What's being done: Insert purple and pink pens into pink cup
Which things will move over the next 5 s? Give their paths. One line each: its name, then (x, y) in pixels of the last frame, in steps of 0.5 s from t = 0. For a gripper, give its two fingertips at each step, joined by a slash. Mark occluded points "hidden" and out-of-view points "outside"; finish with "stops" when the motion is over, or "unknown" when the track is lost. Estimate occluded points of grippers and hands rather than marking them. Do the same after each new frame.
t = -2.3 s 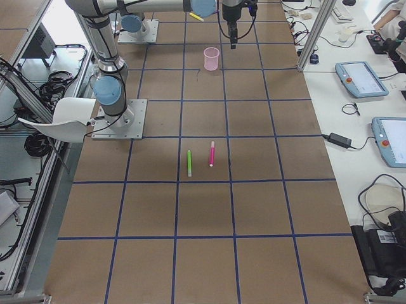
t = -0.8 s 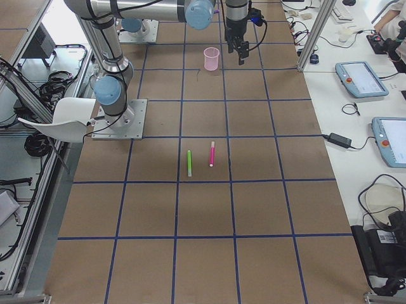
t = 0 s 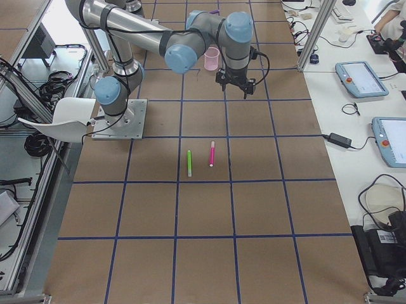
pink pen: (212, 154) (212, 154) (212, 154) (212, 154) (212, 154) (213, 154) (214, 155) (217, 131) (221, 107) (218, 77) (216, 61)
left gripper: (245, 99)/(223, 91) (235, 124)/(213, 118) (226, 147)/(204, 144) (224, 153)/(204, 151) (222, 158)/(204, 156) (219, 157)/(207, 156) (216, 156)/(211, 156) (220, 132)/(215, 132) (223, 107)/(219, 107) (221, 76)/(216, 76) (218, 58)/(214, 58)
right gripper: outside outside outside outside (220, 6)/(217, 1) (220, 9)/(216, 4) (221, 12)/(215, 7) (220, 12)/(216, 8) (218, 12)/(216, 9) outside outside

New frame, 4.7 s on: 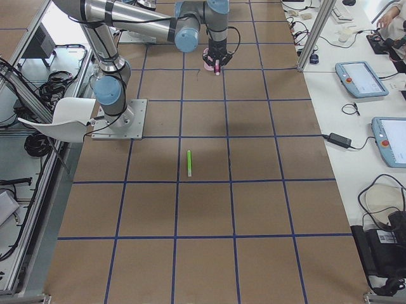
pink pen: (217, 66) (215, 58) (213, 50) (212, 51) (211, 55) (211, 58) stops
purple pen: hidden hidden hidden hidden hidden hidden hidden (225, 37) (220, 43) (217, 45) (216, 47)
left gripper: (219, 65)/(215, 65) (217, 55)/(213, 55) (215, 46)/(211, 46) (220, 44)/(212, 44) (227, 44)/(214, 44) (234, 43)/(216, 43) (235, 43)/(218, 40) (235, 43)/(221, 35) (231, 45)/(224, 36) (229, 46)/(225, 37) (228, 47)/(226, 38)
right gripper: outside outside outside outside outside outside outside (231, 34)/(229, 32) (227, 38)/(225, 36) (225, 41)/(223, 38) (224, 42)/(222, 40)

